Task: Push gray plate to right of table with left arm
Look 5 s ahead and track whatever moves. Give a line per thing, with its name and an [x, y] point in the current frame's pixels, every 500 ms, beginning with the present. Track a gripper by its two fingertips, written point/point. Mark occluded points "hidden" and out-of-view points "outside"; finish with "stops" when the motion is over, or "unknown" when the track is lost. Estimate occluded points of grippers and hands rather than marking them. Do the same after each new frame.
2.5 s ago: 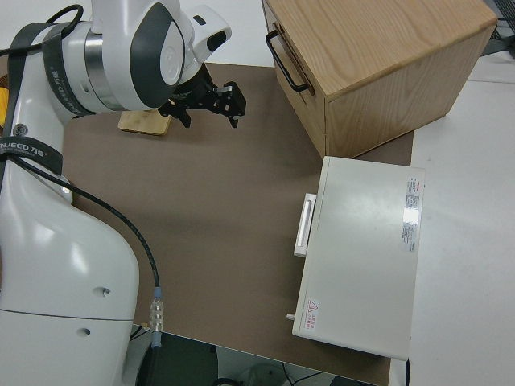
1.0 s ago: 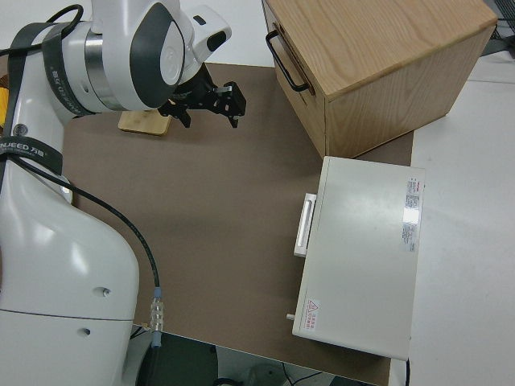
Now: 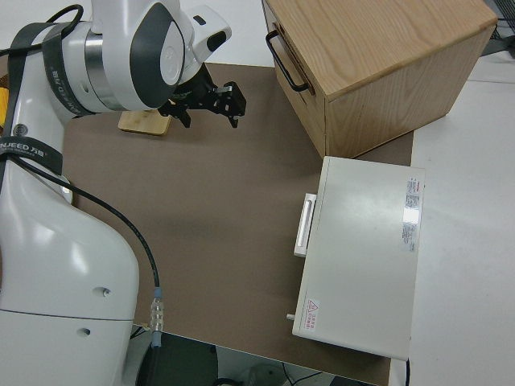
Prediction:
gray plate: [44, 200] [44, 200] [44, 200] [44, 200] [45, 200] [45, 200] [60, 204] [78, 208] [100, 211] [122, 214] [144, 217]
left gripper: [20, 189]/[22, 186] [18, 193]/[19, 190] [16, 197]/[18, 194] [16, 199]/[18, 196] [17, 200]/[19, 197] [19, 201]/[21, 198] [33, 204]/[35, 201] [51, 208]/[53, 204] [72, 211]/[74, 207] [94, 214]/[95, 210] [116, 217]/[117, 213]

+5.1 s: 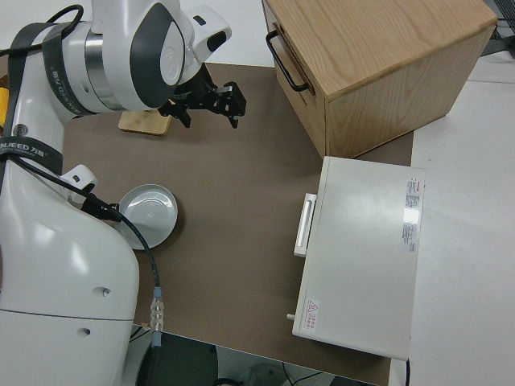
gray plate: [146, 217] [165, 220] [178, 223] [183, 224] [188, 226] stops
left gripper: [119, 217]/[120, 213] [138, 220]/[139, 216] [153, 224]/[154, 219] [160, 230]/[161, 224] [168, 236]/[169, 228] [158, 224]/[159, 216] [147, 212]/[150, 204] [121, 202]/[123, 195] [84, 194]/[86, 186] [47, 186]/[49, 178] [39, 181]/[42, 174]

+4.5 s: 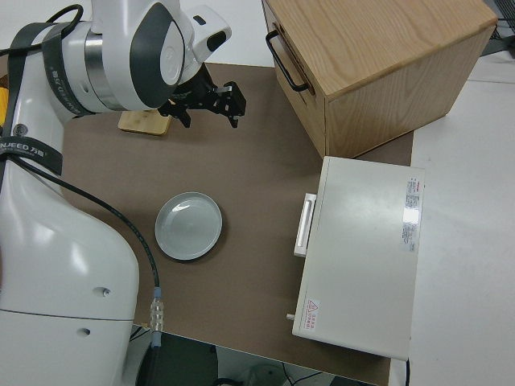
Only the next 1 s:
left gripper: [44, 185]/[47, 178] [39, 181]/[41, 174] [34, 177]/[36, 170]

